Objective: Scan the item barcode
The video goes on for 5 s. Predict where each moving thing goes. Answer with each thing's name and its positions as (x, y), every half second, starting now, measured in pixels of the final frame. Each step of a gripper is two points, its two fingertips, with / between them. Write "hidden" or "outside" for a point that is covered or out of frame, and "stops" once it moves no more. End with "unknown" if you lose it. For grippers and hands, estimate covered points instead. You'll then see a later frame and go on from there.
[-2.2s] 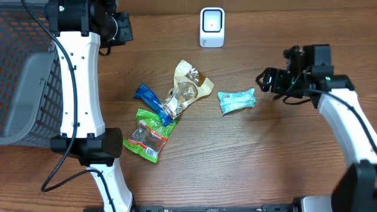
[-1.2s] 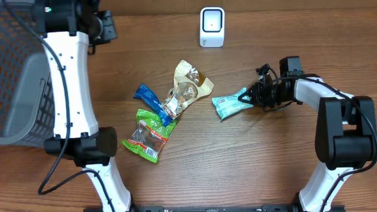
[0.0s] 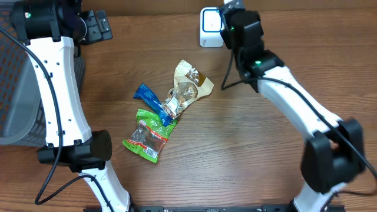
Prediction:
light teal packet: (231, 12) (224, 11) (210, 17) (212, 15) (221, 13) (217, 15) (219, 17) (257, 19) (308, 66) (321, 89) (325, 92)
robot's right gripper: (237, 15)/(238, 15) (226, 12)/(227, 11) (209, 22)/(210, 21) (212, 15)/(213, 15) (220, 13)/(221, 12) (219, 15)/(220, 14) (212, 15)/(213, 15) (254, 15)/(255, 14) (333, 72)/(334, 73) (311, 65)/(328, 83) (221, 56)/(241, 60)

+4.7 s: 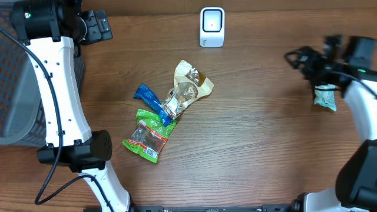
beige and brown snack pouch: (186, 89) (186, 89) (183, 88) (165, 76) (157, 69) (156, 69) (174, 85) (189, 98) (190, 95) (181, 99) (178, 98)
robot's right gripper: (281, 56)/(296, 68) (196, 72)/(216, 75) (186, 82)/(205, 93) (184, 95)/(185, 96) (175, 82)/(190, 85) (142, 56)/(160, 51) (171, 90)/(189, 86) (186, 79)/(211, 84) (194, 78)/(214, 72) (179, 95)/(196, 92) (180, 99)/(192, 103)

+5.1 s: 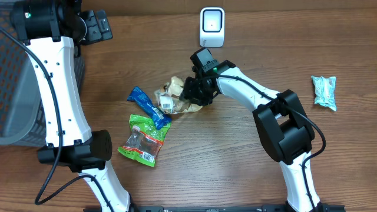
beige and brown snack pouch: (178, 97) (191, 86) (202, 61) (206, 53) (202, 60) (208, 82) (212, 87) (211, 84) (211, 84) (217, 85) (222, 87)
robot's right gripper: (182, 99)/(190, 102) (198, 91)/(198, 91) (221, 62)/(221, 62) (228, 52)/(228, 52) (225, 55)/(225, 55) (215, 84)/(226, 82) (232, 75)/(250, 86) (210, 86)/(224, 100) (217, 86)/(218, 86) (224, 83)/(225, 83) (205, 76)/(228, 69)

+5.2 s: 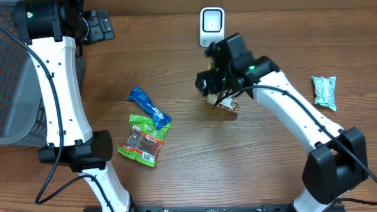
beige and brown snack pouch: (222, 88) (226, 85) (232, 76) (235, 71) (236, 70) (237, 71) (238, 77) (242, 81) (240, 78) (239, 77) (243, 77)
robot's right gripper: (196, 86)/(217, 79) (204, 109)/(223, 102) (247, 86)/(268, 80) (228, 72)/(247, 86) (235, 82)/(246, 98) (247, 81)/(248, 82) (248, 74)/(251, 73) (247, 69)/(272, 76) (241, 79)/(258, 98) (245, 80)/(253, 86) (254, 73)/(255, 73)

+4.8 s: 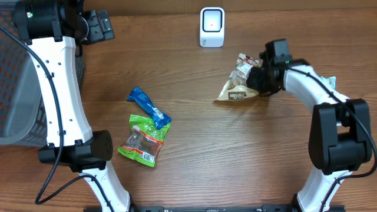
beige and brown snack pouch: (240, 79) (247, 72) (253, 34) (248, 36) (243, 37) (242, 37) (244, 41) (245, 55) (237, 71) (232, 80) (229, 79)
robot's right gripper: (251, 83)/(251, 83) (256, 68)/(256, 68) (259, 39)/(259, 39) (259, 29)/(259, 29) (266, 39)/(287, 54) (231, 41)/(242, 60) (239, 52)/(239, 52) (254, 80)/(254, 80) (239, 95)/(258, 100) (244, 66)/(265, 67) (226, 85)/(242, 85)

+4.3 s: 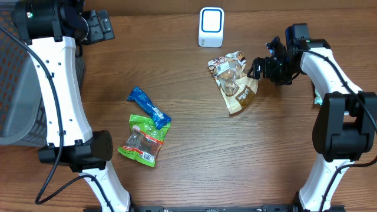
beige and brown snack pouch: (233, 81) (230, 80) (227, 79) (226, 84) (224, 92) (222, 98) (219, 100) (225, 94) (245, 69) (249, 19) (244, 14)
robot's right gripper: (248, 75)/(269, 79) (230, 73)/(249, 72) (231, 87)/(236, 87) (235, 98)/(235, 98) (234, 99)/(248, 101) (227, 76)/(245, 73) (216, 97)/(222, 96) (224, 96)/(224, 96) (250, 74)/(250, 74) (252, 10)/(252, 10) (237, 4)/(237, 4)

